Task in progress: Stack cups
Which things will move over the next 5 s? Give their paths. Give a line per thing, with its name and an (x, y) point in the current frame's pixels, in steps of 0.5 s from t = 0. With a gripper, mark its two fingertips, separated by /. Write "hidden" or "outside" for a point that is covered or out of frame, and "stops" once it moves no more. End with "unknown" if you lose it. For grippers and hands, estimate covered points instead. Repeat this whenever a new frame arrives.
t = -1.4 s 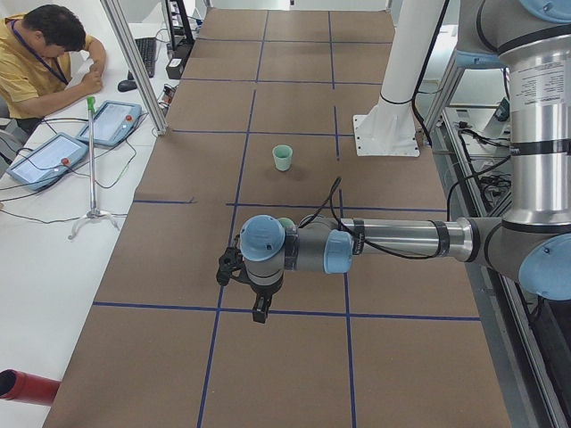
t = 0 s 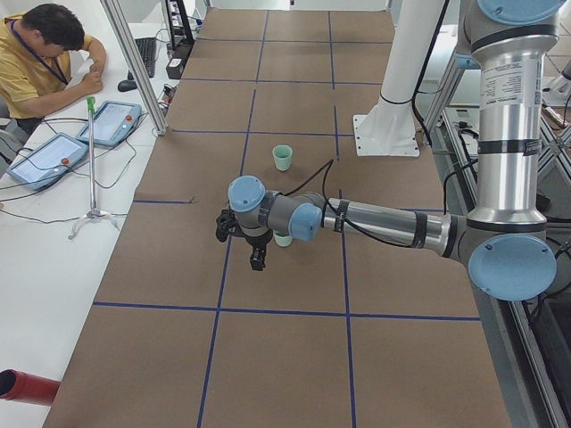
light green cup: (284, 233) (284, 233) (284, 233) (284, 233) (278, 215) (264, 171) (267, 157) (275, 150) (281, 144) hidden hidden
robot gripper: (257, 270)/(259, 264) (269, 255)/(269, 248) (276, 249)/(276, 243) (282, 243)/(282, 239) (279, 228)/(278, 223) (266, 177)/(264, 173) (269, 161)/(268, 157) (277, 153)/(275, 150) (283, 148)/(281, 146) (277, 171)/(275, 168) (271, 194)/(268, 190)

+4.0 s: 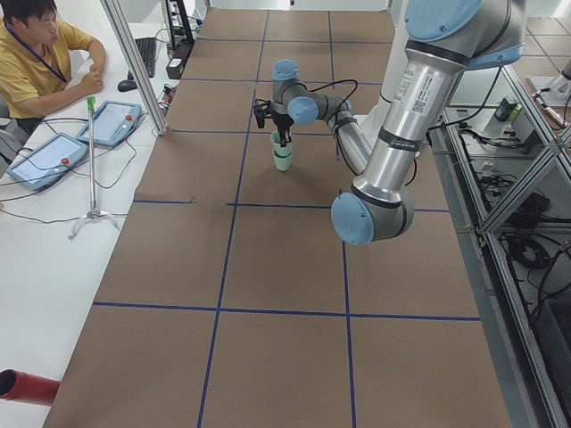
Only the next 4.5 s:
robot gripper: (284, 146)/(282, 144) (277, 169)/(275, 166) (271, 192)/(269, 188) (265, 215)/(262, 210) (268, 257)/(267, 252) (271, 300)/(272, 293) (274, 342)/(277, 334) stops

